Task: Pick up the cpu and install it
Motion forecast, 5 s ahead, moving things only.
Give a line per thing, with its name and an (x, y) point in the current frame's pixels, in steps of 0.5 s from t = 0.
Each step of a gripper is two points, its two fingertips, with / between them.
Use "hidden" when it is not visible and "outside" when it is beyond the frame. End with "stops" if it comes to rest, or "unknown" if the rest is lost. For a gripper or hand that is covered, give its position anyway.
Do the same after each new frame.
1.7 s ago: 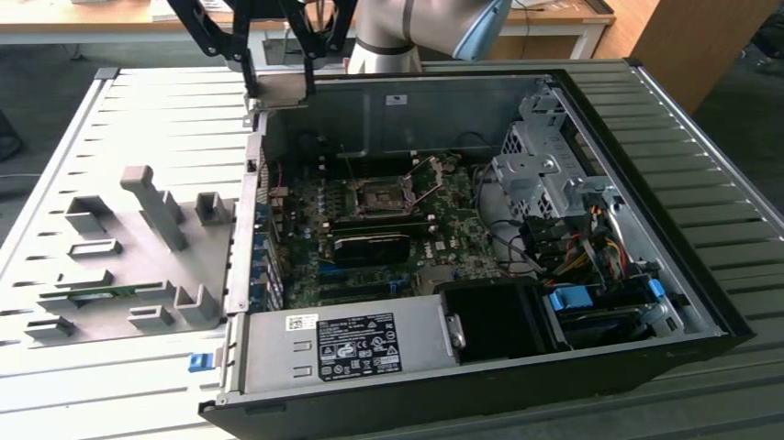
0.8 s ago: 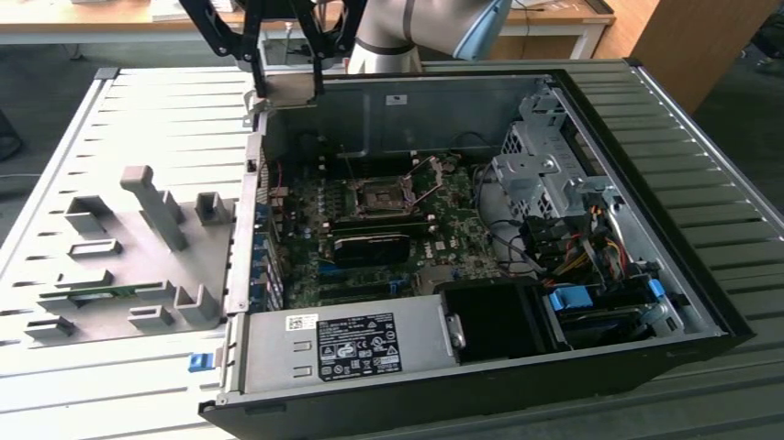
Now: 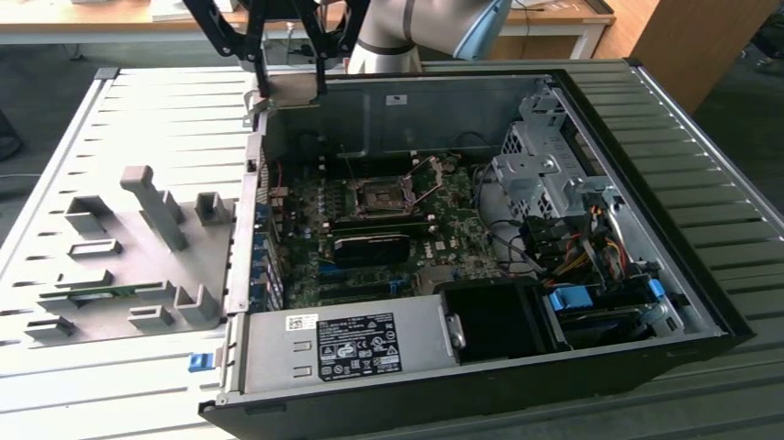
gripper: (319, 103)/(271, 107) (320, 103)/(272, 107) (321, 103)/(272, 106) (321, 102)/(273, 106) (322, 102)/(274, 106) (323, 102)/(275, 106) (324, 102)/(276, 105) (325, 102)/(277, 105) (326, 102)/(279, 105) (329, 101)/(281, 105) (334, 101)/(287, 104)

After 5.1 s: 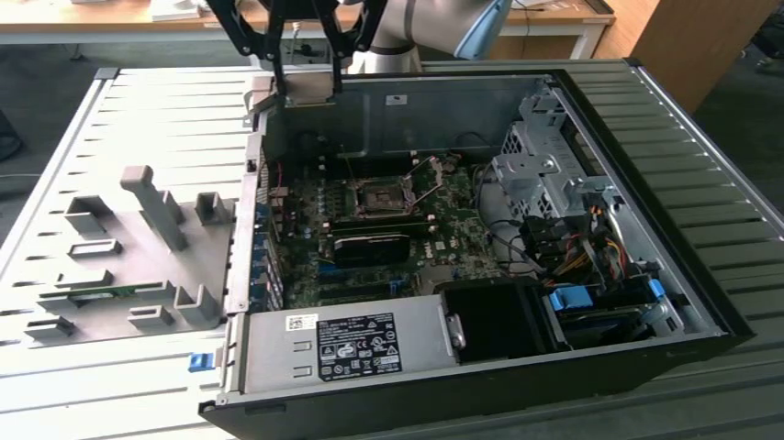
square silver CPU: (309, 88) (318, 87) (327, 86) (337, 86) (354, 85) (367, 84) stops
gripper: (335, 101)/(288, 104) (344, 99)/(297, 102) (352, 97)/(306, 101) (363, 97)/(317, 100) (381, 95)/(336, 99) (391, 94)/(346, 98) (393, 94)/(348, 98) stops

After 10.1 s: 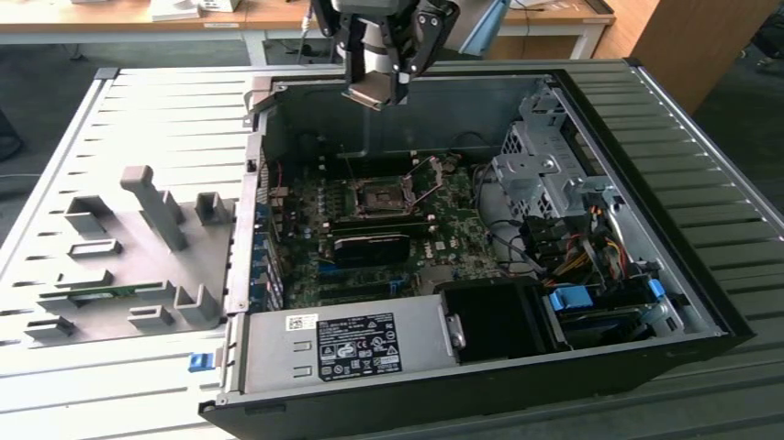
gripper: (397, 110)/(361, 93) (397, 112)/(362, 93) (397, 114)/(364, 93) (396, 115)/(366, 94) (395, 117)/(368, 94) (394, 119)/(370, 95) (393, 121)/(372, 96) stops

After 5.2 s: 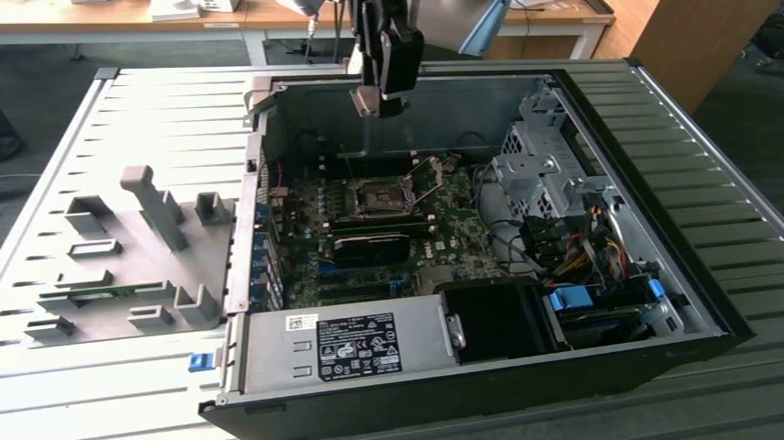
square silver CPU: (376, 99) (377, 102) (377, 105) (377, 109) (377, 113) (377, 117) (377, 121) (377, 124) (377, 127) stops
gripper: (390, 125)/(377, 98) (390, 128)/(378, 101) (388, 132)/(379, 104) (387, 133)/(377, 107) (387, 138)/(377, 112) (387, 143)/(377, 117) (386, 148)/(377, 121) (386, 150)/(377, 123) stops

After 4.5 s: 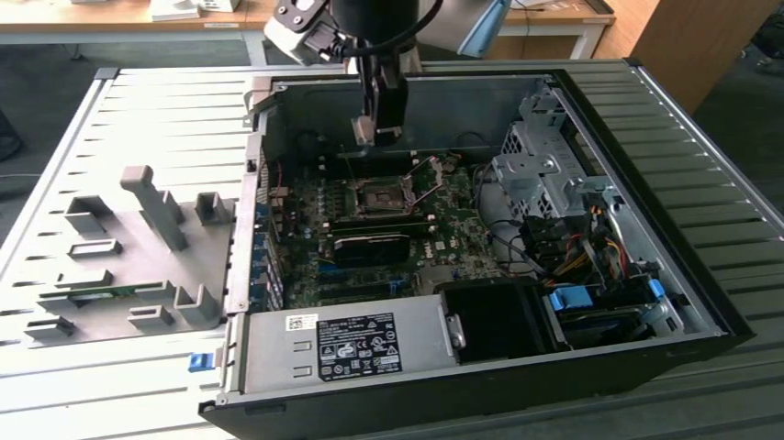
square silver CPU: (377, 130) (377, 130) (377, 131) (377, 132) (377, 133) (377, 135) (377, 138) (377, 140) (377, 142) stops
gripper: (386, 154)/(377, 127) (386, 155)/(377, 129) (386, 156)/(377, 130) (386, 157)/(377, 131) (386, 158)/(377, 132) (386, 160)/(377, 134) (386, 164)/(377, 137) (386, 165)/(377, 138) (385, 166)/(377, 140) stops

